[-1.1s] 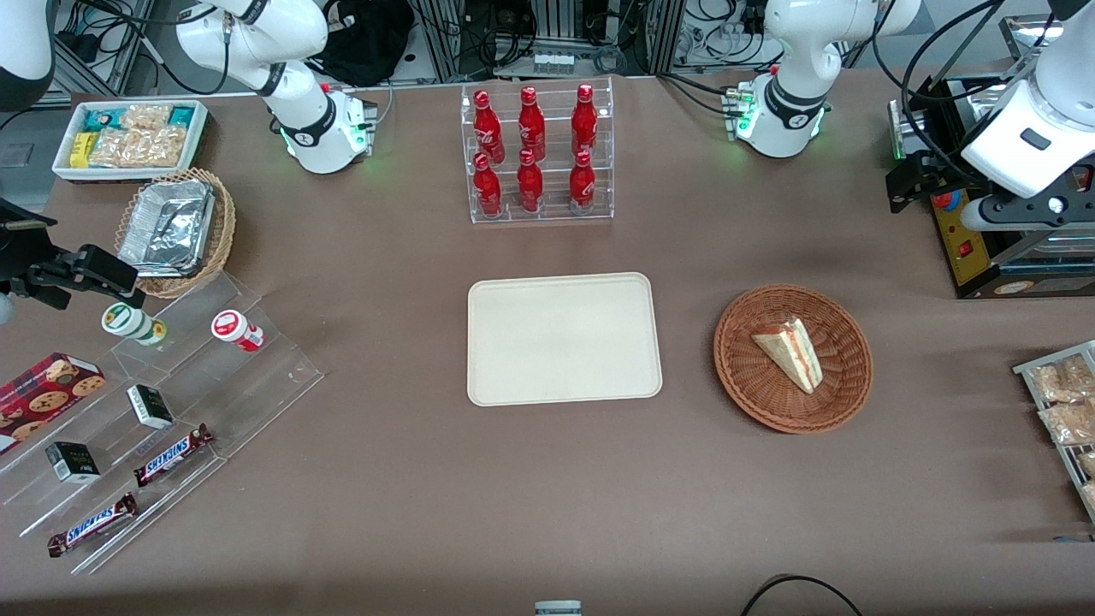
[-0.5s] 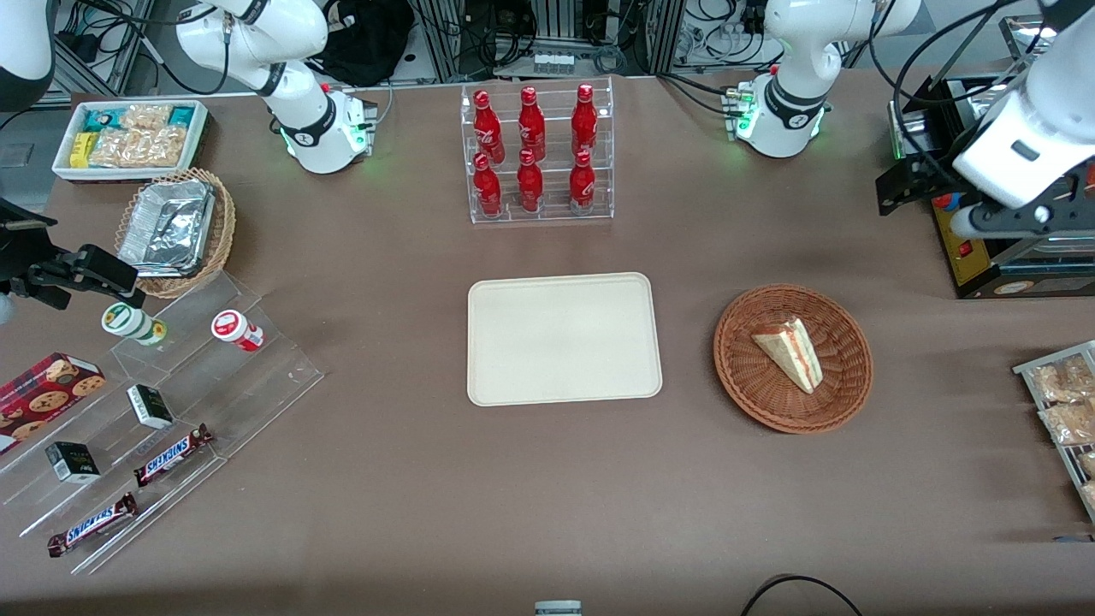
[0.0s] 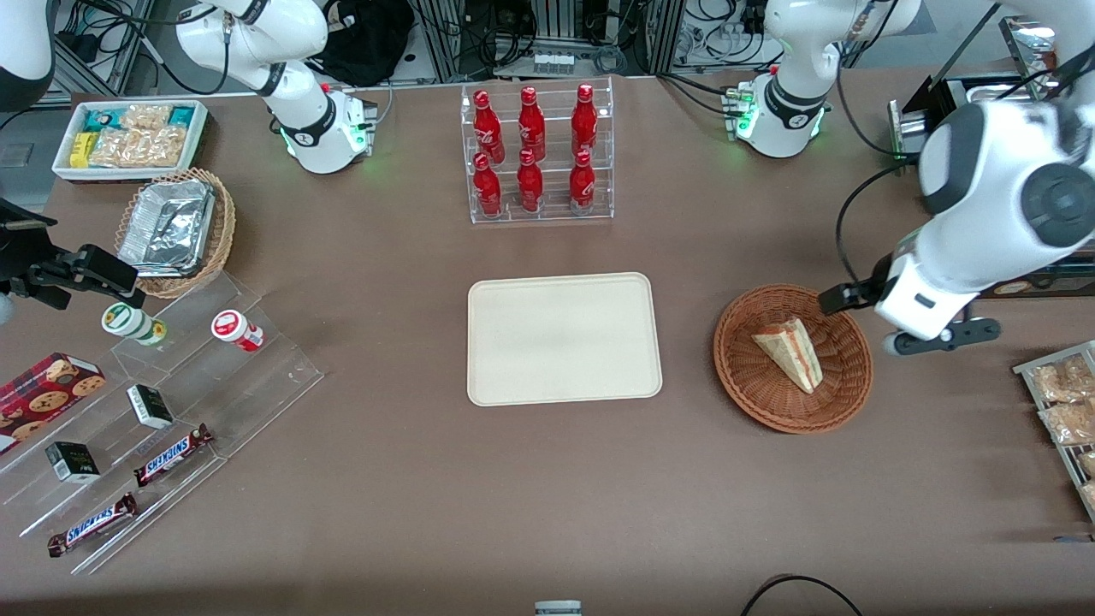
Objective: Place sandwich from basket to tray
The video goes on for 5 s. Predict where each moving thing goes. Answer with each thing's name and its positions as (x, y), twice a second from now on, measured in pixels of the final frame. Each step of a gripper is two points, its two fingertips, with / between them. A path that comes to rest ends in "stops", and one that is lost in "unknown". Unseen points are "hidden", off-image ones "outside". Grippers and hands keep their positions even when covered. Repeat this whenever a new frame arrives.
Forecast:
triangular sandwich: (790, 352) (790, 352) (790, 352) (790, 353) (793, 359) (794, 353) (683, 347) (606, 342) (576, 337) stops
gripper: (828, 309)/(885, 298) (800, 335)/(843, 313) (784, 346)/(822, 322) (774, 351)/(809, 329) (787, 349)/(796, 343) (798, 339)/(808, 335) (669, 318)/(677, 316) (593, 315)/(601, 314) (570, 317)/(577, 317) (559, 320)/(577, 319) (578, 312)/(629, 304)

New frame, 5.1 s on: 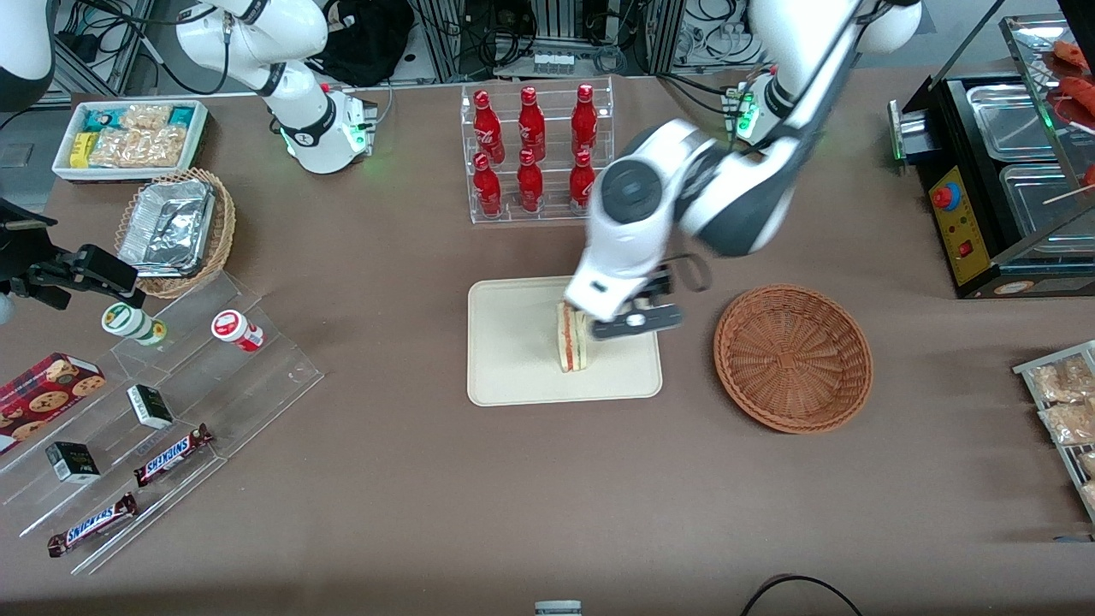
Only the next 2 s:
gripper: (594, 311)/(647, 301) (757, 258)/(820, 237) (870, 226)/(941, 214) (904, 219)/(976, 212) (905, 230)/(978, 226)

